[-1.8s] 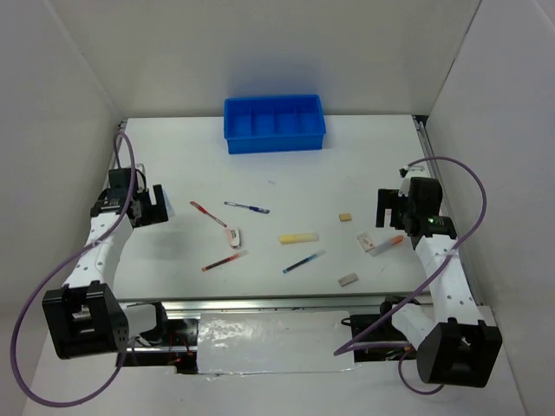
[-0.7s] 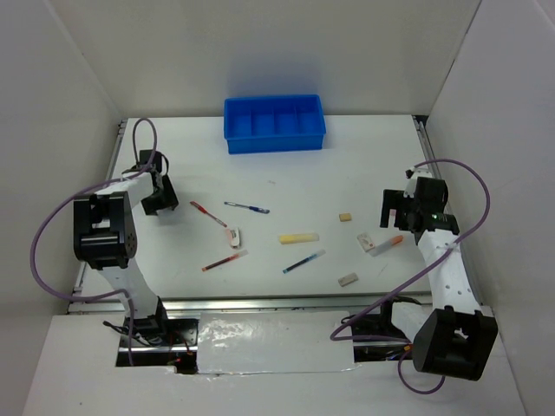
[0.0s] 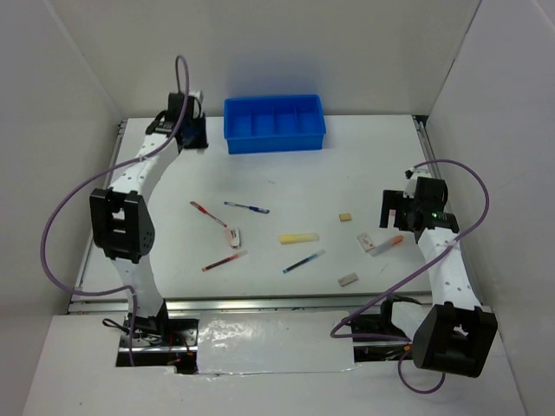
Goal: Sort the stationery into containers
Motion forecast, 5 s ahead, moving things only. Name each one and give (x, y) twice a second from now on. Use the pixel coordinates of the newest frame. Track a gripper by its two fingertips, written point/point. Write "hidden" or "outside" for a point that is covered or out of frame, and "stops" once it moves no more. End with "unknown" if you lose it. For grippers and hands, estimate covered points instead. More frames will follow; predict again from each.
light blue highlighter: (195, 139) hidden hidden hidden (244, 128) stops
pink highlighter: (406, 214) (406, 214) (406, 214) (406, 214) (406, 214) (406, 214) (406, 214) hidden (403, 199) stops
robot's left gripper: (198, 144)/(205, 144) (236, 116)/(243, 117) (234, 116)/(241, 116) (232, 119)/(244, 120) (235, 103)/(255, 112) (246, 165)/(258, 177) (251, 174)/(261, 185) (252, 174)/(261, 185) (251, 175)/(261, 185) (249, 180)/(258, 189) (246, 189)/(256, 196)
robot's right gripper: (384, 220)/(413, 223) (386, 220)/(415, 224) (387, 220)/(416, 224) (388, 220)/(417, 222) (397, 224)/(423, 214) (403, 225)/(417, 215) (402, 217)/(415, 207) (397, 218)/(411, 210) (394, 207)/(413, 200) (392, 194)/(413, 202) (403, 190)/(421, 203)

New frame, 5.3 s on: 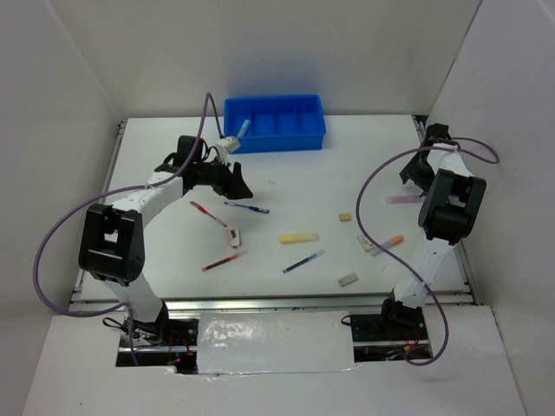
pink highlighter: (402, 199) (402, 199) (402, 199) (401, 200) (395, 199) (391, 200) (383, 204) (340, 190) (298, 191) (280, 186) (264, 158)
robot's left gripper: (243, 188)/(253, 195) (242, 192)/(253, 198) (240, 191)/(251, 197) (238, 190)/(249, 196) (232, 189)/(243, 194) (232, 189)/(243, 193) (234, 187)/(244, 191) (243, 190)/(253, 187) (267, 197)/(278, 191) (278, 200)/(288, 195) (276, 180)/(278, 179)
robot's right gripper: (407, 185)/(422, 196) (403, 191)/(422, 205) (400, 194)/(417, 206) (399, 198)/(410, 204) (390, 198)/(399, 202) (387, 209)/(393, 211) (381, 213)/(387, 214) (337, 204)/(343, 203) (297, 211)/(302, 209) (284, 213)/(290, 212) (280, 205)/(301, 201)

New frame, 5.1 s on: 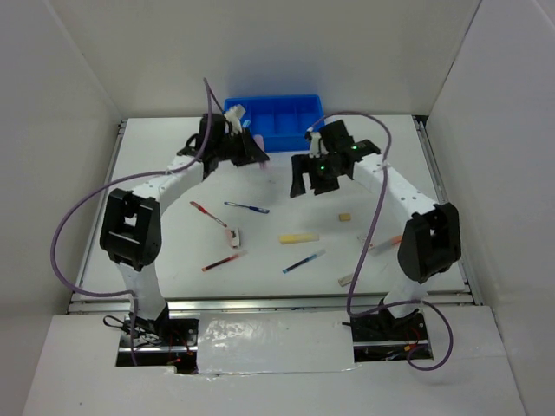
pink highlighter: (260, 152) (240, 102) hidden hidden hidden hidden hidden hidden (234, 128) stops
orange highlighter: (387, 245) (387, 245) (387, 245) (387, 245) (387, 245) (387, 245) (388, 243) (385, 232) (353, 222) (304, 227) (293, 246)
robot's left gripper: (266, 159)/(268, 158) (244, 115)/(247, 115) (238, 118)/(246, 119) (231, 115)/(251, 116) (248, 106)/(263, 119) (256, 153)/(264, 165) (257, 156)/(264, 167) (256, 163)/(263, 172) (259, 180)/(262, 185) (252, 183)/(254, 191) (250, 222)/(250, 243)
robot's right gripper: (292, 195)/(314, 193) (338, 194)/(359, 196) (361, 197)/(384, 198) (372, 202)/(390, 199) (392, 236)/(403, 223) (386, 245)/(391, 226) (381, 252)/(382, 237) (381, 243)/(381, 240) (335, 205)/(336, 202) (294, 229)/(295, 226) (284, 241)/(284, 240)

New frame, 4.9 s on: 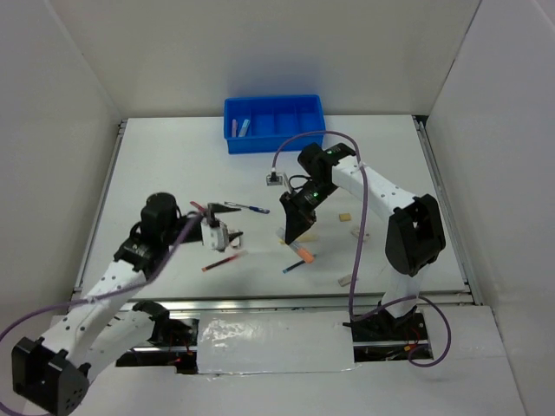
orange highlighter: (295, 245) (285, 252) (279, 258) (277, 262) (276, 266) (275, 270) (269, 239) (259, 137) (234, 102) (235, 119) (240, 119)
robot's left gripper: (241, 209)/(244, 232) (272, 243)/(269, 256) (279, 254)/(276, 261) (279, 268)/(277, 272) (282, 270)/(280, 272) (283, 274)/(281, 274) (278, 279)/(277, 280) (264, 140)/(269, 145) (227, 107)/(232, 107) (235, 110)/(239, 110) (239, 117)/(243, 116)
robot's right gripper: (286, 242)/(286, 241) (276, 246)/(276, 245) (270, 256)/(269, 255) (268, 258)/(267, 258) (267, 263)/(266, 262) (267, 266)/(266, 264) (282, 217)/(283, 214) (332, 185)/(344, 178) (332, 199)/(344, 193) (328, 205)/(340, 199) (324, 208)/(336, 201)

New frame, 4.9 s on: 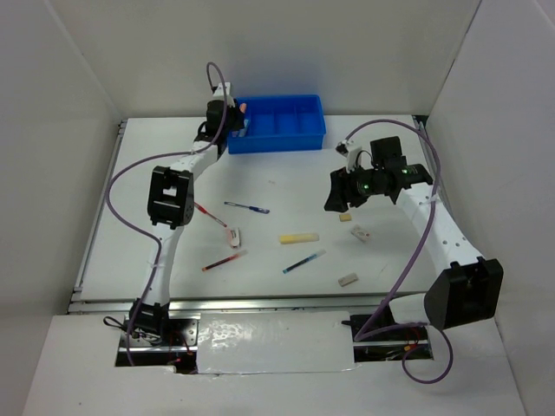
orange highlighter: (239, 119) (242, 122) (245, 126) (247, 129) (247, 129) (247, 129) (247, 129) (247, 129) (247, 129) (247, 129) hidden
yellow highlighter: (298, 237) (298, 237) (298, 237) (298, 237) (297, 237) (279, 211) (282, 179) (282, 181) (284, 179) (287, 179) (278, 171)
robot's left gripper: (239, 115)/(243, 115) (236, 115)/(250, 114) (213, 71)/(229, 71) (187, 130)/(201, 132) (162, 143)/(174, 142) (171, 172)/(181, 171) (223, 183)/(232, 185) (272, 183)/(282, 187) (278, 185)/(286, 187) (283, 185)/(287, 186) (274, 178)/(278, 179)
robot's right gripper: (325, 207)/(336, 201) (312, 223)/(322, 212) (302, 242)/(308, 230) (298, 242)/(303, 229) (290, 245)/(292, 233) (271, 223)/(274, 218) (277, 174)/(282, 174) (277, 171)/(283, 174) (283, 168)/(288, 172) (287, 167)/(291, 171) (294, 154)/(309, 173)

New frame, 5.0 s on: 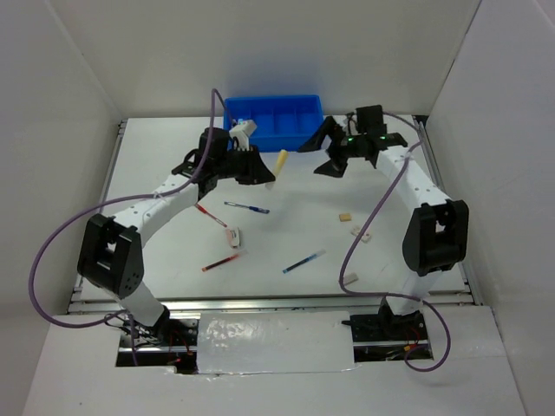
yellow highlighter: (277, 170) (247, 132) (238, 109) (239, 116) (240, 123) stops
red capped pen: (208, 214) (208, 214) (208, 214) (208, 214) (208, 214) (208, 214) (208, 214) (208, 214) (212, 205) (229, 186) (261, 211)
robot's left gripper: (271, 177)/(274, 177) (232, 102)/(236, 102) (236, 118)/(240, 118) (231, 116)/(240, 116) (222, 112)/(234, 112) (161, 145)/(169, 155) (209, 205)/(207, 215) (210, 212)/(207, 220) (205, 209)/(205, 210) (234, 184)/(234, 186) (265, 209)/(263, 211)
robot's right gripper: (299, 151)/(314, 170) (348, 150)/(365, 163) (349, 161)/(368, 172) (346, 163)/(366, 173) (342, 166)/(363, 172) (333, 179)/(353, 176) (330, 184)/(349, 181) (327, 187)/(345, 184) (322, 190)/(339, 186) (309, 197)/(318, 196) (274, 212)/(282, 211)

